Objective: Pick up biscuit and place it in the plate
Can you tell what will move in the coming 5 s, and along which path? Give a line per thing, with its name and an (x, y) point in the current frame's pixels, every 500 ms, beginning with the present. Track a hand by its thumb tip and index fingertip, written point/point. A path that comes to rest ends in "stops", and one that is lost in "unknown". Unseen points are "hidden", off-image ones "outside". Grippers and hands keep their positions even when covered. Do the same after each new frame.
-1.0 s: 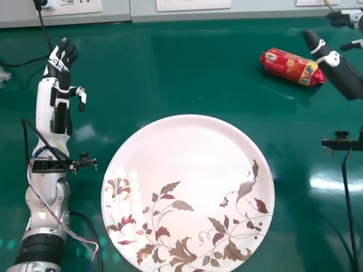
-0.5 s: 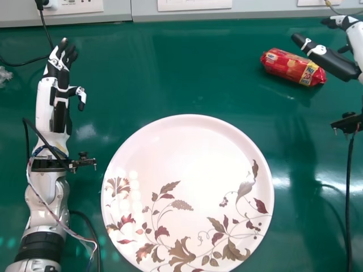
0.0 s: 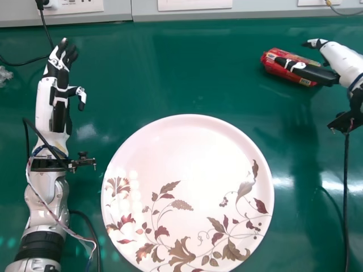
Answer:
red biscuit packet: (293, 67) (293, 67) (293, 67) (290, 67) (289, 67) (289, 69) (287, 69) (287, 60) (276, 38) (242, 60) (197, 120)
left robot hand: (64, 72)/(65, 40) (64, 72)/(64, 40) (64, 72)/(64, 40) (62, 73)/(62, 41) (59, 73)/(59, 39) (57, 73)/(57, 38) (56, 73)/(55, 39) (57, 74)/(57, 39) (57, 75)/(58, 39) (59, 74)/(60, 39) (62, 74)/(62, 41)
right robot hand: (276, 59)/(303, 44) (271, 67)/(297, 51) (272, 70)/(298, 53) (272, 71)/(297, 56) (273, 72)/(296, 56) (280, 74)/(300, 60) (287, 70)/(301, 61) (289, 60)/(303, 52) (282, 35)/(297, 27) (249, 53)/(263, 36) (201, 109)/(216, 70)

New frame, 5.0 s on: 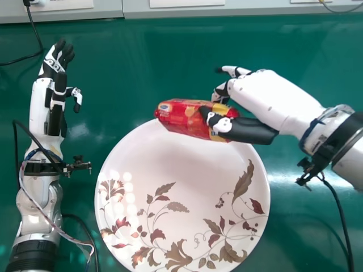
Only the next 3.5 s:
red biscuit packet: (197, 120) (174, 156) (165, 189) (166, 191) (166, 193) stops
right robot hand: (201, 109)/(216, 70) (176, 146)/(187, 106) (168, 178)/(177, 142) (171, 170)/(179, 124) (173, 163)/(181, 107) (191, 147)/(200, 91) (230, 120)/(242, 76) (269, 92)/(285, 61)

